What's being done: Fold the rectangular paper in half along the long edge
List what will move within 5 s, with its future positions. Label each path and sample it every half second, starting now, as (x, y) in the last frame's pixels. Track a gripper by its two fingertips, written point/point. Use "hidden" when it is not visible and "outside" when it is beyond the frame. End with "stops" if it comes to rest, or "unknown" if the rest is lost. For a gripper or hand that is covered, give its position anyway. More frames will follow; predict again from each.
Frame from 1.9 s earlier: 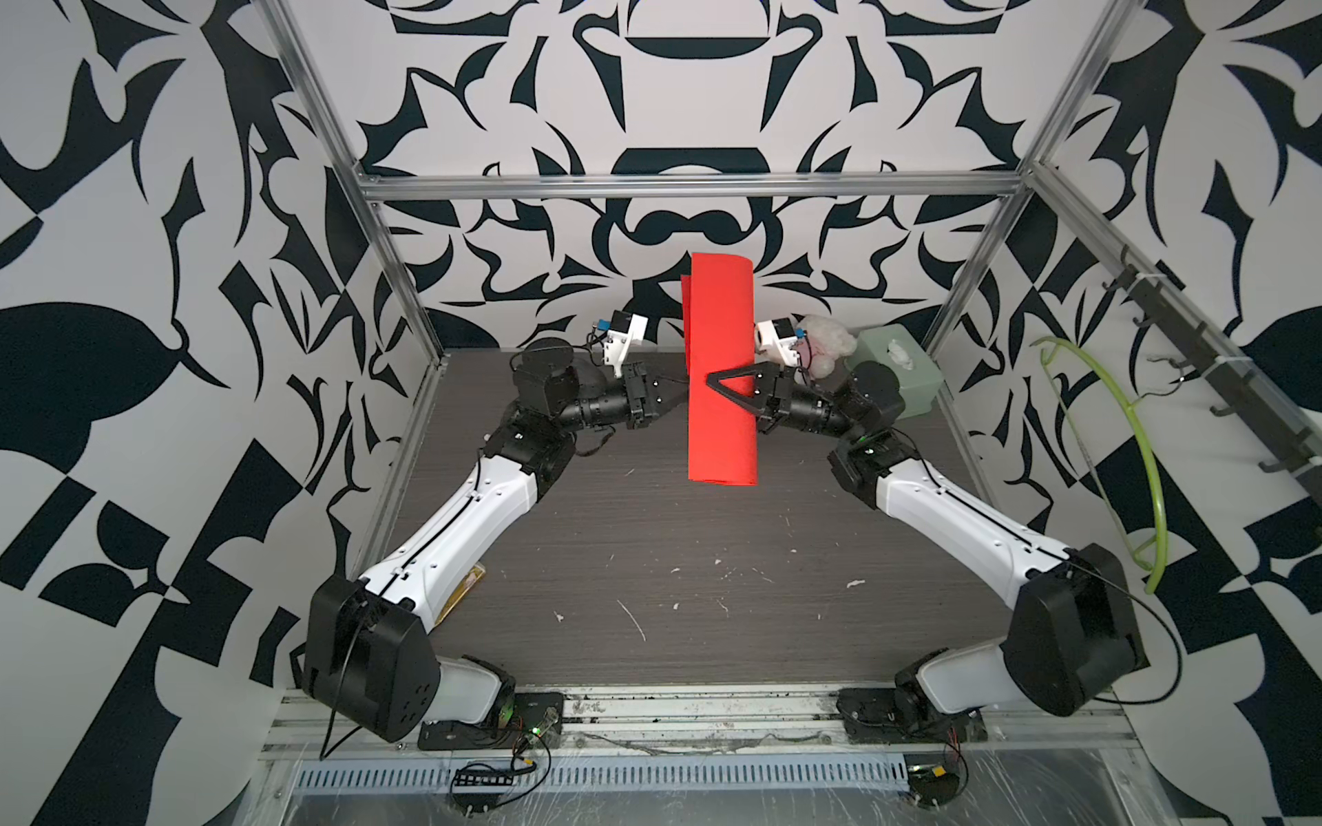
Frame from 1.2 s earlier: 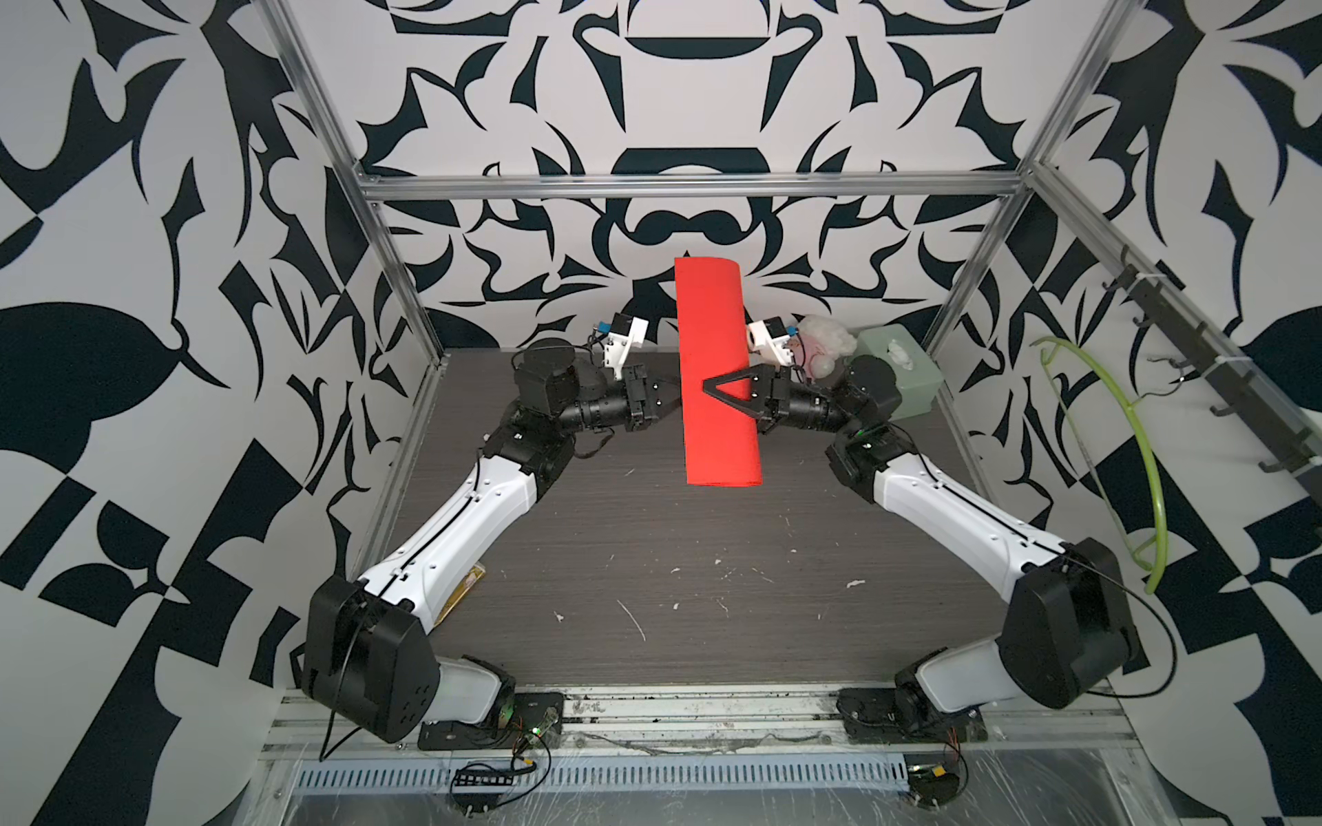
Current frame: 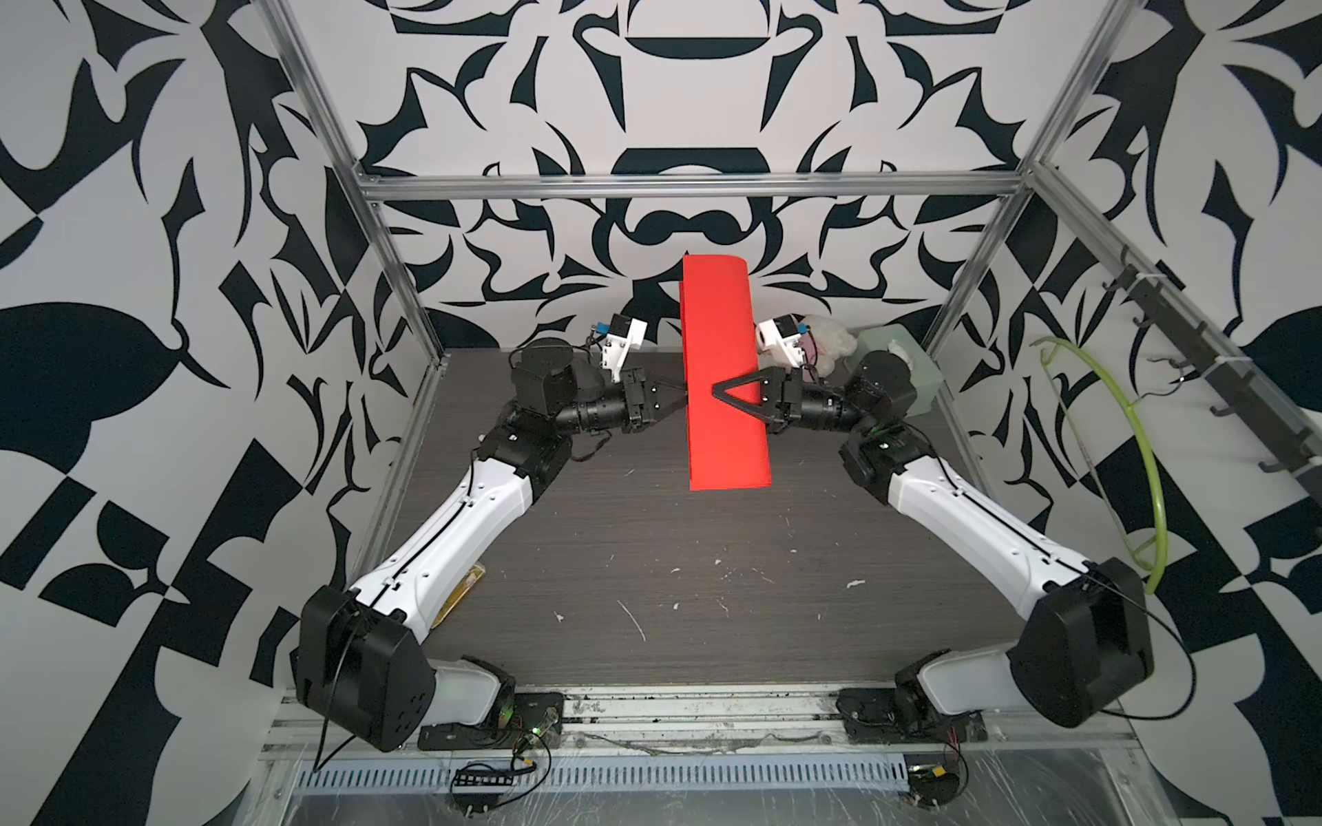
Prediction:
robot's left gripper: (696, 391)/(696, 391) (694, 391)/(694, 391) (693, 393)/(693, 393) (687, 386)/(692, 382) (672, 376)/(677, 372) (672, 364)/(676, 361) (674, 366)/(678, 361) (689, 376)/(694, 372) stops

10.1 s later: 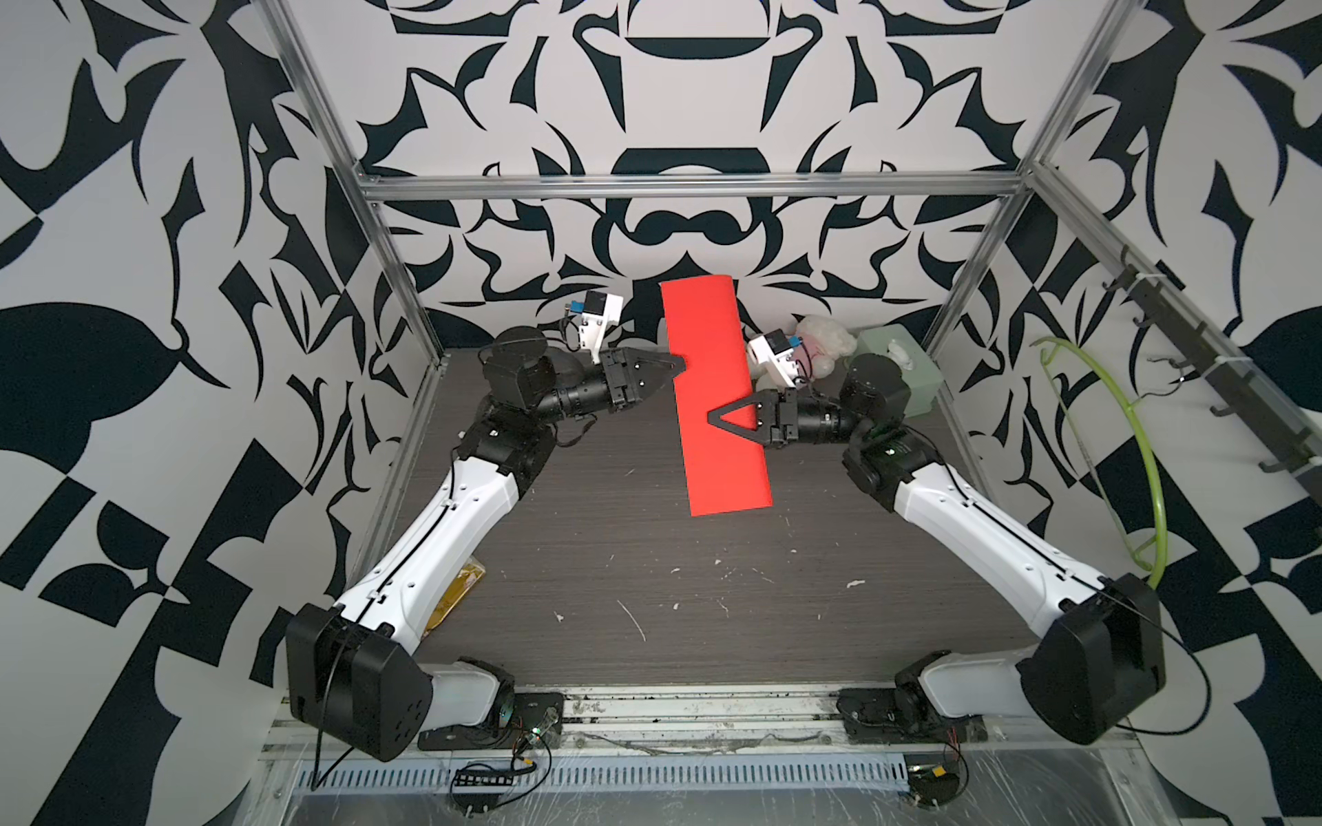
robot's right gripper: (708, 418)/(707, 420) (709, 414)/(707, 417) (708, 415)/(706, 418) (711, 405)/(710, 408) (714, 391)/(714, 394) (711, 388)/(711, 390) (716, 392)/(716, 392) (717, 391)/(717, 391) (716, 382)/(716, 382) (711, 366)/(711, 366) (712, 364)/(712, 364)

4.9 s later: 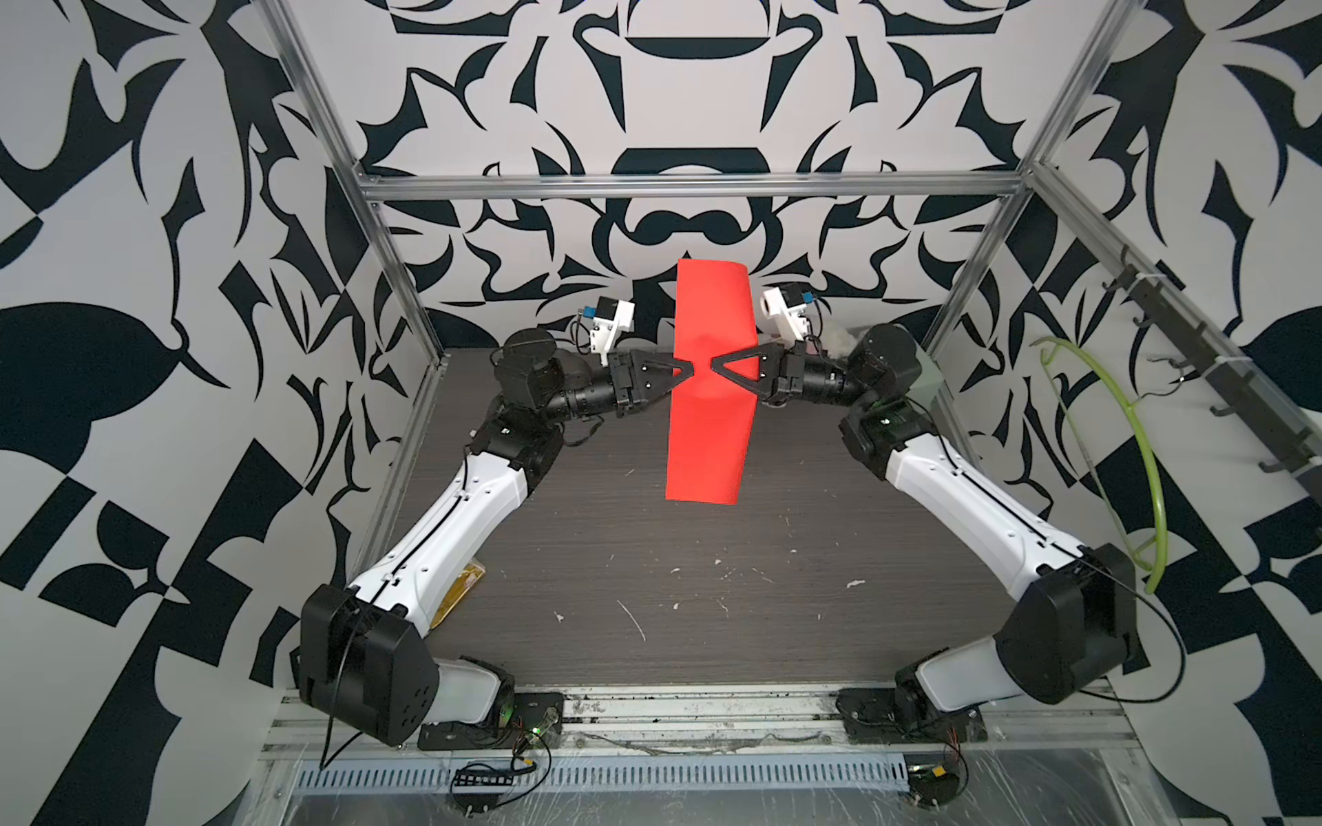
robot's right gripper: (712, 364)/(712, 364) (710, 361)/(710, 361) (717, 371)/(715, 377) (716, 395)/(716, 400) (703, 421)/(707, 426) (704, 420)/(706, 422) (705, 424)/(706, 425) (705, 426)/(705, 426) (705, 426)/(705, 426) (718, 410)/(720, 413) (724, 396)/(726, 399)

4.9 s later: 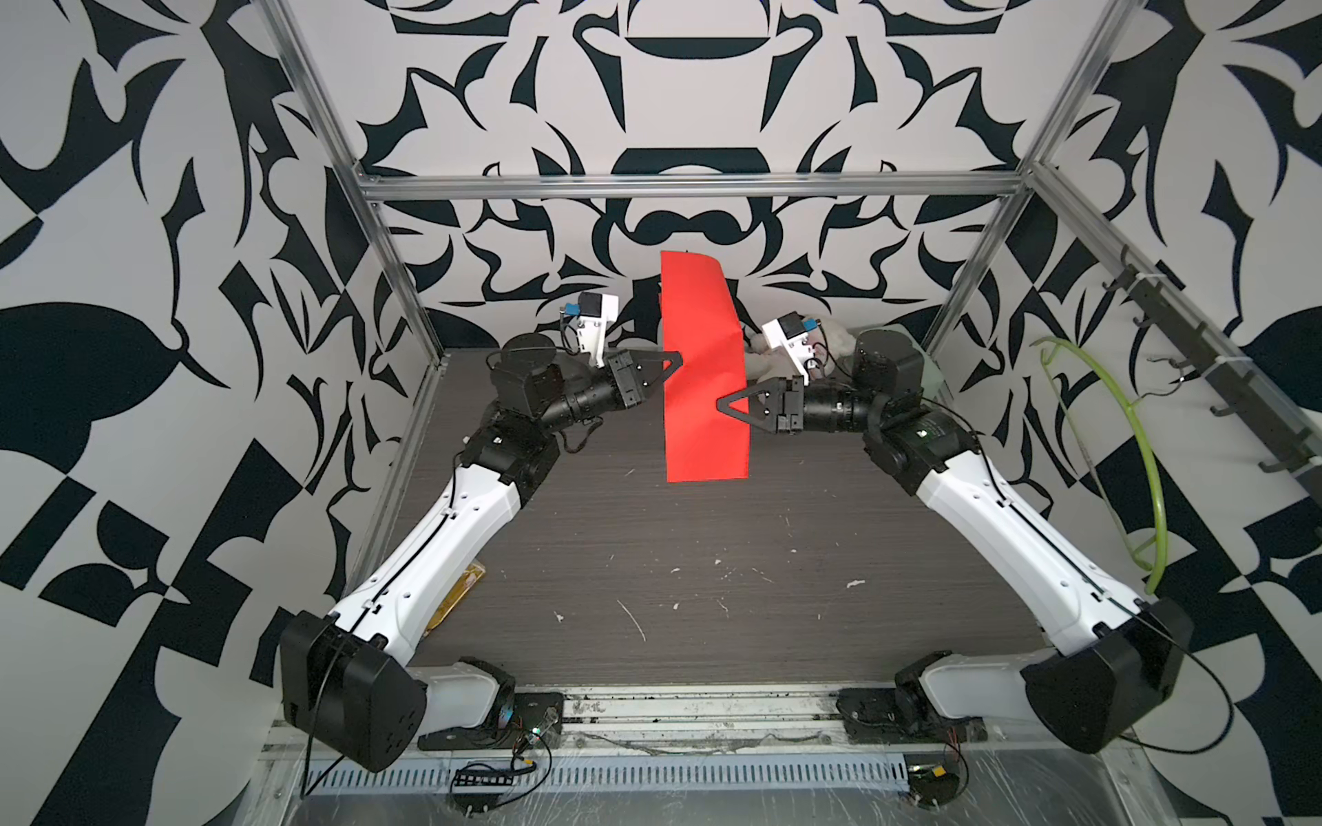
red paper sheet: (704, 370) (704, 371) (704, 371) (705, 369) (706, 360) (708, 351) (710, 344) (712, 339) (717, 335) stops
robot's left gripper: (680, 360)/(680, 360) (681, 362)/(681, 362) (681, 363)/(681, 363) (679, 361)/(679, 361) (679, 347)/(679, 347) (681, 341)/(681, 341) (683, 333)/(683, 333) (684, 331)/(684, 331) (688, 326)/(688, 326) stops
robot's right gripper: (720, 403)/(720, 403) (730, 378)/(731, 380) (731, 372)/(733, 376) (732, 373)/(733, 378) (736, 388)/(736, 388) (735, 398)/(735, 398) (737, 412)/(737, 412) (738, 422)/(738, 424) (742, 433)/(742, 434) (742, 440)/(742, 440) (742, 418)/(743, 420)

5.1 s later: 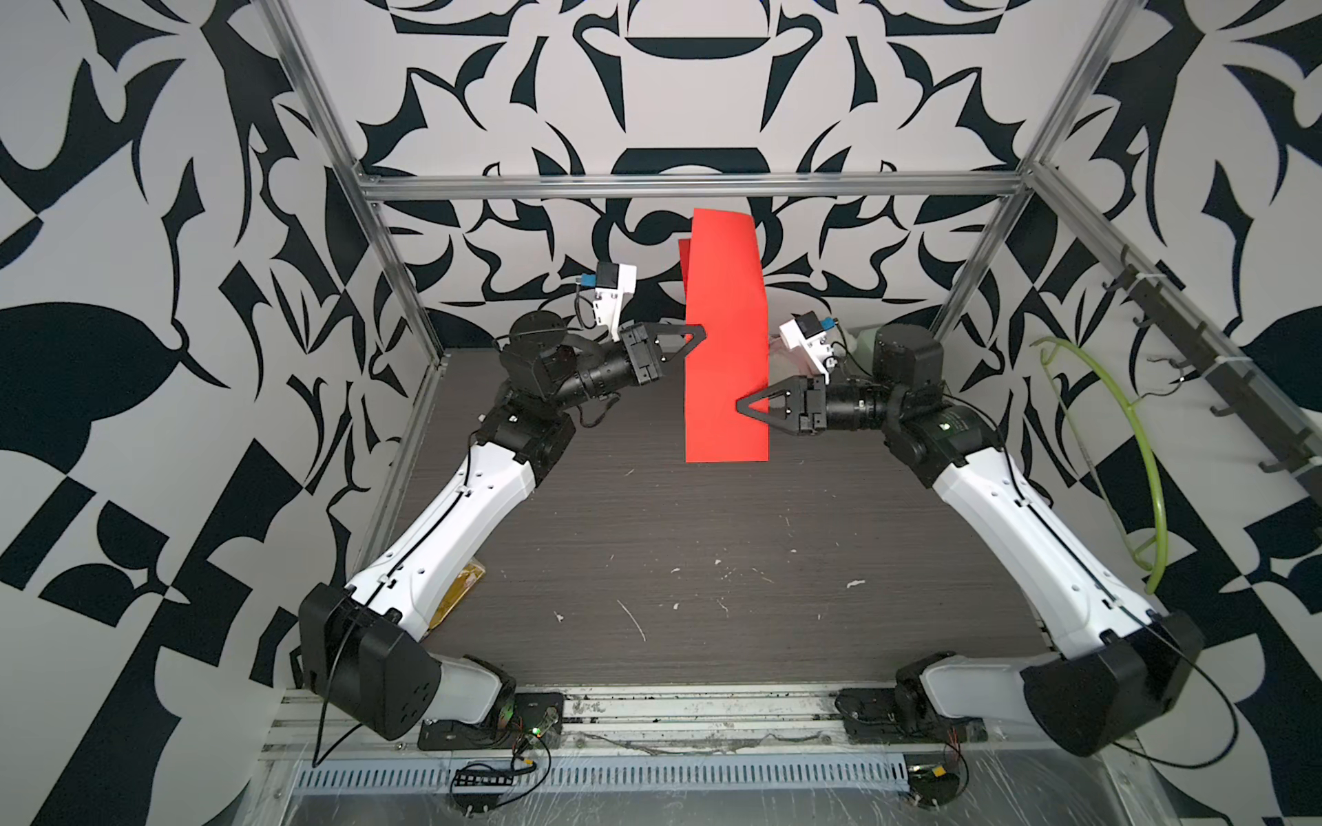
red paper sheet: (725, 341) (735, 372) (735, 372) (740, 372) (742, 370) (740, 366) (742, 372) (741, 374) (739, 377) (734, 398) (731, 454)
robot's left gripper: (702, 333)/(702, 333) (710, 363)/(710, 363) (709, 362)/(709, 362) (715, 363)/(715, 363) (717, 364)/(717, 364) (716, 363)/(716, 363) (717, 366)/(717, 366) (717, 368)/(717, 368) (717, 368)/(717, 368) (715, 384)/(715, 384) (712, 487)/(712, 487)
robot's right gripper: (738, 405)/(739, 407) (750, 361)/(750, 363) (765, 348)/(766, 349) (775, 327)/(775, 327) (772, 311)/(772, 311) (770, 296)/(770, 297) (774, 275)/(774, 275) (774, 267)/(774, 267) (769, 260)/(769, 260) (779, 265)/(787, 274) (819, 354)/(848, 360)

